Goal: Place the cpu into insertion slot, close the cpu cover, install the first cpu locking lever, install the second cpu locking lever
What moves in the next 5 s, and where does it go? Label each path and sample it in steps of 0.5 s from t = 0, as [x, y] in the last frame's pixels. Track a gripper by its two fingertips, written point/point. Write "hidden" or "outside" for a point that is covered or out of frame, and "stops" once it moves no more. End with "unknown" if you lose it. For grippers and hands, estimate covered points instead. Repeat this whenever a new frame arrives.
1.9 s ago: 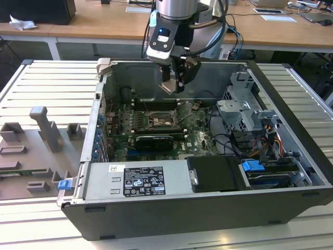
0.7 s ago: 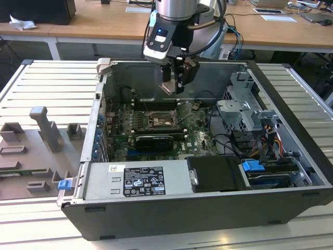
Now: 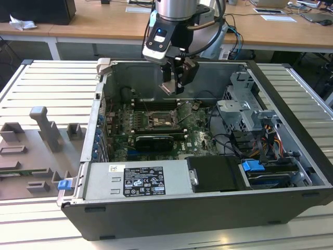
silver square CPU: [170, 86] [170, 87] [170, 87] [170, 87] [170, 87] [170, 87] [170, 88] [170, 90] [170, 91] [169, 93] [169, 94]
gripper: [178, 94]/[167, 85] [178, 94]/[168, 85] [178, 95]/[168, 85] [177, 95]/[168, 85] [177, 95]/[168, 85] [177, 95]/[168, 85] [177, 96]/[168, 85] [177, 97]/[169, 87] [176, 99]/[169, 89] [174, 101]/[167, 90] [174, 102]/[167, 91]

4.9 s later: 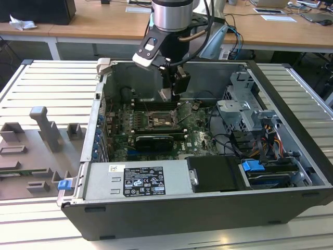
silver square CPU: [169, 94] [168, 94] [168, 95] [168, 95] [168, 96] [168, 97] [168, 100] [168, 103] [168, 106] [167, 108] [166, 109]
gripper: [174, 102]/[167, 91] [174, 102]/[167, 91] [174, 103]/[168, 92] [174, 104]/[167, 93] [174, 105]/[167, 94] [174, 106]/[167, 95] [173, 107]/[167, 96] [172, 111]/[168, 100] [172, 114]/[169, 103] [171, 117]/[169, 105] [169, 119]/[166, 108]

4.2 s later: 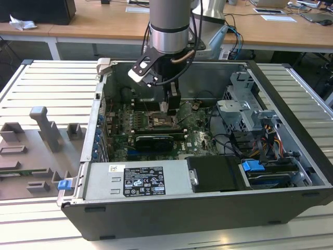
silver square CPU: [168, 107] [167, 108] [165, 110] [164, 111] [163, 113] [162, 116] [162, 117] stops
gripper: [171, 115]/[169, 104] [171, 118]/[168, 107] [167, 119]/[164, 108] [166, 118]/[163, 107] [164, 121]/[163, 110] [164, 123]/[162, 112] [163, 125]/[162, 114] stops

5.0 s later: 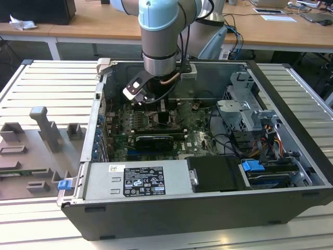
gripper: [163, 127]/[162, 115] [163, 125]/[162, 115] [163, 126]/[161, 115] [164, 126]/[161, 116] [163, 127]/[161, 116] [164, 127]/[161, 115] [164, 127]/[161, 115] [164, 124]/[161, 112] [164, 119]/[164, 117] [164, 117]/[164, 116] [164, 116]/[164, 116]

